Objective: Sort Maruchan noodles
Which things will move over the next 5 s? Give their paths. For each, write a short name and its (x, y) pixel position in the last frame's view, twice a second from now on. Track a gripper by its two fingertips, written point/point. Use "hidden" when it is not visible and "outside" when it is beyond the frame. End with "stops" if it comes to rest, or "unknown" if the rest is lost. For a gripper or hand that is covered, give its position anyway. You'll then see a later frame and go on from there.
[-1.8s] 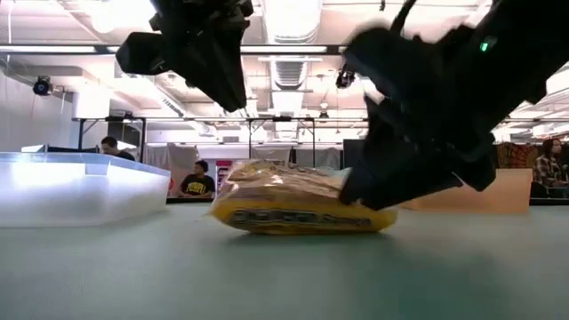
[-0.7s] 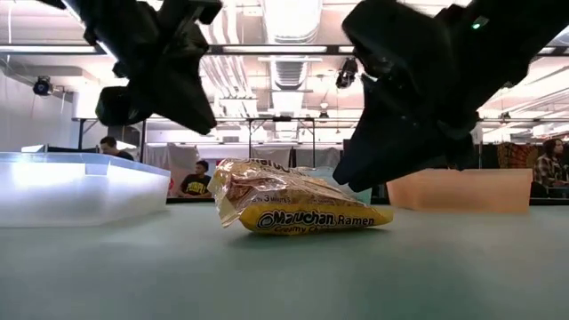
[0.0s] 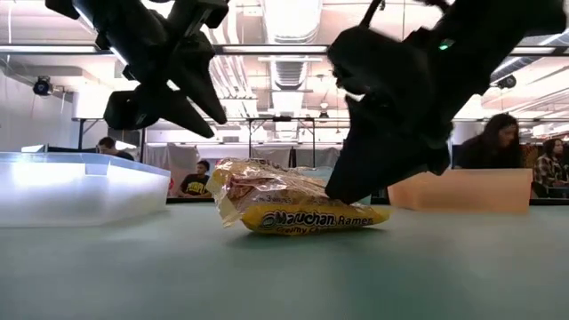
yellow Maruchan ramen packet: (292, 199) (273, 196) (271, 196) (266, 193) (259, 186) (252, 180) (251, 186) (250, 193) (250, 198) (244, 198) (240, 197)
left gripper: (224, 123)/(212, 137) (249, 146)/(229, 165) (268, 169)/(246, 183) (268, 172)/(248, 182) (259, 164)/(244, 173) (250, 156)/(240, 163) (247, 169)/(238, 173) (243, 182)/(235, 184) (240, 188)/(232, 188) (235, 162)/(227, 170) (232, 157)/(224, 166)
right gripper: (327, 193)/(345, 203) (317, 206)/(339, 213) (317, 213)/(342, 219) (323, 203)/(345, 209) (332, 186)/(351, 194) (341, 169)/(356, 179) (321, 184)/(338, 195) (301, 200)/(319, 210) (282, 202)/(301, 213) (276, 199)/(291, 210) (272, 191)/(287, 201)

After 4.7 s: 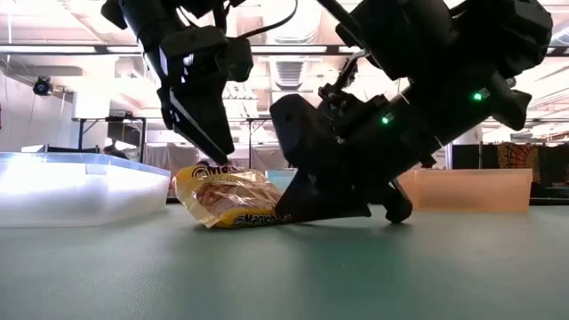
yellow Maruchan ramen packet: (240, 197) (240, 197) (236, 195) (233, 193) (233, 193) (232, 191) (218, 164) (196, 119) (92, 100) (43, 123) (52, 155)
left gripper: (232, 152)/(225, 164) (232, 160)/(223, 167) (229, 162)/(220, 167) (232, 166)/(221, 172) (245, 174)/(227, 184) (249, 180)/(234, 189) (232, 154)/(221, 162) (205, 109)/(195, 117) (102, 94)/(98, 97) (44, 119)/(48, 121) (63, 142)/(65, 142)
right gripper: (276, 212)/(290, 221) (270, 178)/(284, 188) (268, 196)/(287, 205) (267, 206)/(288, 215) (267, 207)/(288, 215) (266, 207)/(288, 216) (286, 211)/(306, 220) (320, 217)/(335, 225) (327, 219)/(342, 226) (327, 220)/(342, 226) (333, 214)/(347, 222)

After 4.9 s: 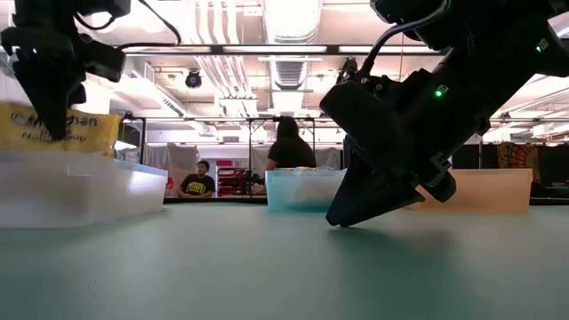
yellow Maruchan ramen packet: (50, 149) (59, 180) stops
yellow Maruchan ramen packet: hidden hidden hidden hidden (536, 190) (478, 203) (473, 203) (459, 203) (445, 201) (441, 201) (427, 199)
left gripper: (58, 140)/(60, 140) (84, 151)/(82, 148) (157, 97)/(154, 95) (229, 43)/(227, 42) (283, 0)/(282, 0) (288, 0)/(286, 1) (287, 0)/(283, 20) (283, 4)/(277, 38) (284, 15)/(274, 52) (302, 64)/(284, 103) (332, 84)/(310, 126)
right gripper: (328, 220)/(342, 226) (350, 193)/(366, 204) outside outside outside (474, 151)/(490, 157) (504, 201)/(526, 211) (516, 207)/(544, 218) (492, 177)/(514, 181) (473, 181)/(491, 186) (464, 196)/(489, 206)

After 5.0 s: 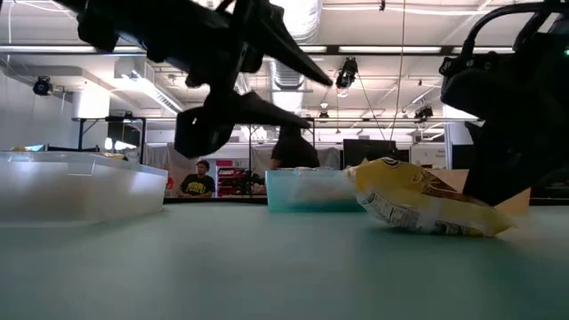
yellow Maruchan ramen packet: (427, 199) (421, 199) (415, 198) (411, 199) (416, 198) (407, 197) (394, 197) (385, 196) (391, 189) stops
left gripper: (332, 84)/(310, 126) (362, 120)/(334, 160) (391, 155)/(358, 194) (415, 178)/(370, 211) (406, 180)/(379, 199) (385, 172)/(363, 187) (363, 162)/(341, 177) (349, 150)/(324, 168) (371, 139)/(330, 169) (388, 151)/(352, 184) (401, 170)/(369, 204)
right gripper: (464, 196)/(489, 206) (461, 200)/(489, 211) (458, 204)/(489, 217) (457, 204)/(489, 218) (475, 201)/(498, 212) (464, 199)/(483, 208) (444, 197)/(463, 204) (429, 198)/(449, 205) (434, 206)/(461, 220) stops

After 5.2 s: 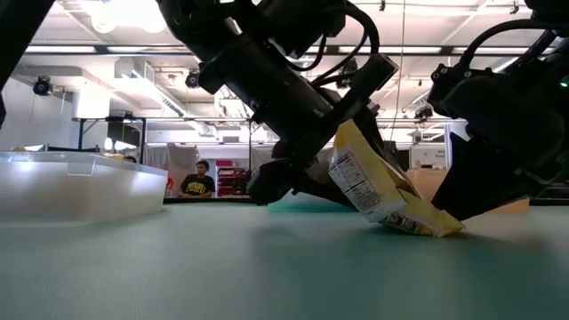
yellow Maruchan ramen packet: (389, 188) (388, 189) (336, 117) (136, 71) (39, 113) (25, 146) (23, 160) (21, 169) stops
left gripper: (405, 178)/(375, 212) (402, 181)/(384, 201) (368, 116)/(354, 130) (150, 75)/(146, 81) (33, 116)/(35, 118) (3, 127)/(12, 130) (21, 127)/(28, 127) (43, 128)/(46, 124) outside outside outside
right gripper: (431, 207)/(459, 220) (472, 209)/(483, 216) (497, 218)/(509, 226) (488, 213)/(499, 221) (469, 203)/(480, 211) (459, 198)/(470, 207) (417, 172)/(428, 184) (372, 143)/(382, 157) (353, 130)/(363, 146) stops

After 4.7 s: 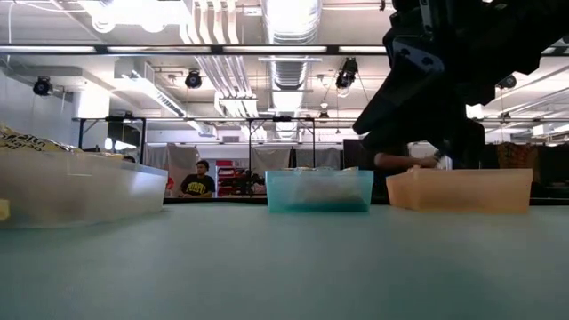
yellow Maruchan ramen packet: (2, 210) (20, 209) (28, 213) (28, 212) (100, 210) (158, 208) (168, 208) (177, 208) (183, 204) (184, 194) (186, 191)
left gripper: outside outside outside outside outside (167, 181)/(127, 212) (133, 155)/(93, 189) (100, 129)/(59, 166) (88, 112)/(48, 151) (109, 111)/(72, 147) (143, 128)/(107, 159)
right gripper: (353, 129)/(363, 145) (353, 129)/(363, 145) (353, 129)/(363, 145) (353, 129)/(363, 145) (353, 129)/(363, 145) (344, 130)/(354, 146) (301, 138)/(313, 154) (257, 146)/(271, 162) (231, 162)/(248, 177) (231, 189)/(254, 201) (234, 202)/(259, 212)

